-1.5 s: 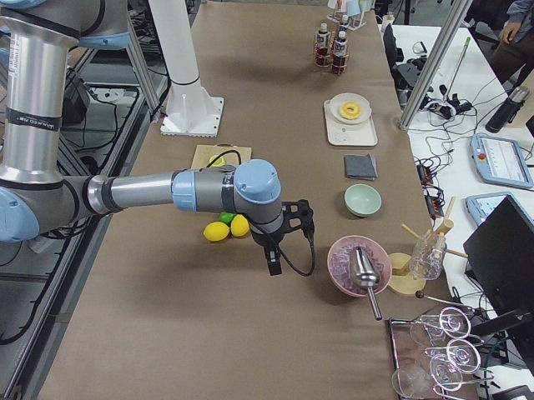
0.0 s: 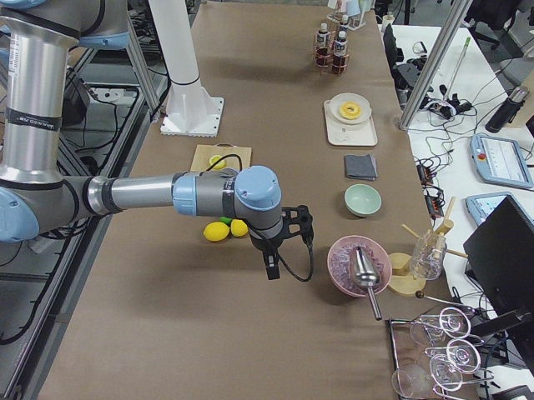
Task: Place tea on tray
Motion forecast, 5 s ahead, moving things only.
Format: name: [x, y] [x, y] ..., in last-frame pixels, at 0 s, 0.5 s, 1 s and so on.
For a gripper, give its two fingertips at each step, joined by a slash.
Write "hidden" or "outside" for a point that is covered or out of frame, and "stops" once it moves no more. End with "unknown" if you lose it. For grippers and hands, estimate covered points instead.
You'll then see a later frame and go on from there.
robot's left gripper: outside outside outside outside outside outside [309, 5]/[306, 10] [319, 21]/[316, 27] [321, 26]/[319, 33] [323, 28]/[321, 35] [324, 30]/[322, 34]
robot's right gripper: [270, 243]/[275, 273] [272, 242]/[277, 272] [272, 242]/[276, 273] [271, 243]/[275, 274] [270, 245]/[274, 276] [270, 243]/[275, 274] [269, 245]/[274, 275] [267, 247]/[272, 277] [264, 248]/[269, 279] stops

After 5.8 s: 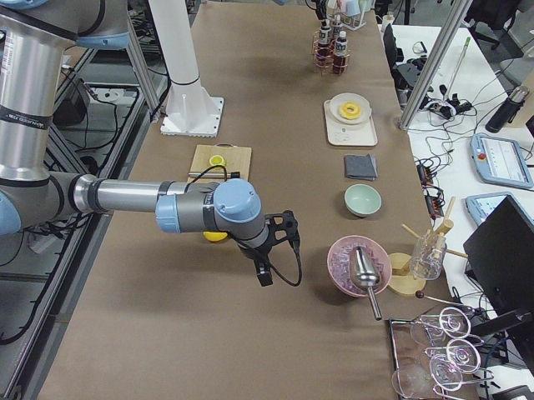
tea bottle with white cap: [323, 42] [318, 41] [314, 39] [306, 45] [293, 66] [280, 88] [272, 101] stops
robot's left gripper: [327, 22]/[326, 25] [326, 7]/[325, 9] [318, 3]/[316, 5] [309, 29]/[308, 31] [281, 67]/[280, 71] [273, 82]/[272, 86] [273, 84]/[272, 88] [274, 82]/[271, 89] [279, 64]/[275, 73] [299, 34]/[300, 43] [308, 16]/[307, 24]
robot's right gripper: [263, 249]/[269, 279] [262, 249]/[268, 279] [261, 249]/[267, 280] [262, 247]/[268, 278] [262, 246]/[267, 277] [261, 247]/[267, 277] [262, 246]/[268, 276] [268, 240]/[275, 269] [288, 213]/[297, 240] [306, 139]/[311, 162] [296, 96]/[298, 116]

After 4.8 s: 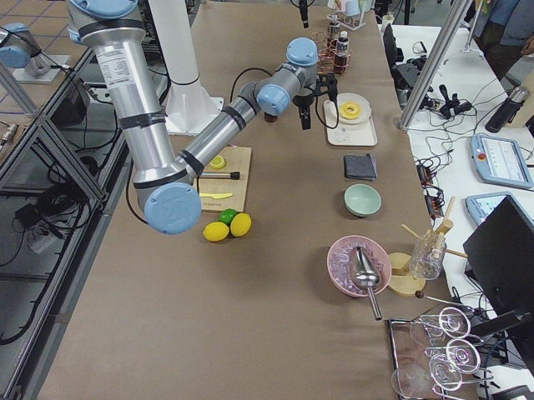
tea bottle with white cap: [271, 101] [271, 101] [271, 101] [271, 101] [276, 99] [281, 97] [291, 96] [336, 104] [341, 110] [346, 115] [351, 121]
robot's left gripper: [306, 22]/[306, 31] [308, 7]/[307, 15] outside/[305, 2] outside outside outside outside outside outside stops
robot's right gripper: [302, 109]/[305, 129] [281, 76]/[281, 93] [264, 66]/[263, 81] [270, 72]/[270, 84] [272, 81]/[272, 90] [273, 81]/[273, 86] [294, 76]/[295, 81] [340, 84]/[341, 88] [355, 99]/[356, 104] [355, 99]/[357, 105] [352, 94]/[356, 109]

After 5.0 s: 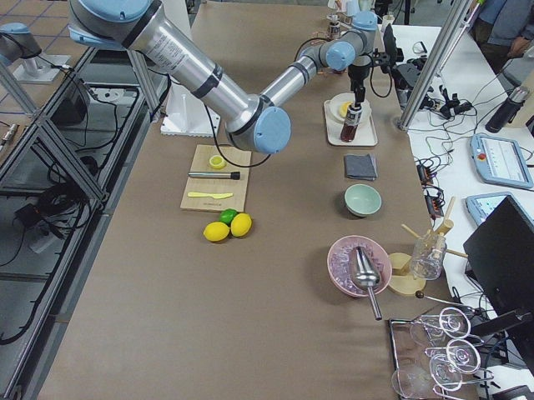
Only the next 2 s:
robot's right gripper: [353, 93]/[357, 107] [335, 132]/[341, 151] [313, 199]/[325, 221] [287, 239]/[297, 267] [287, 240]/[297, 269]

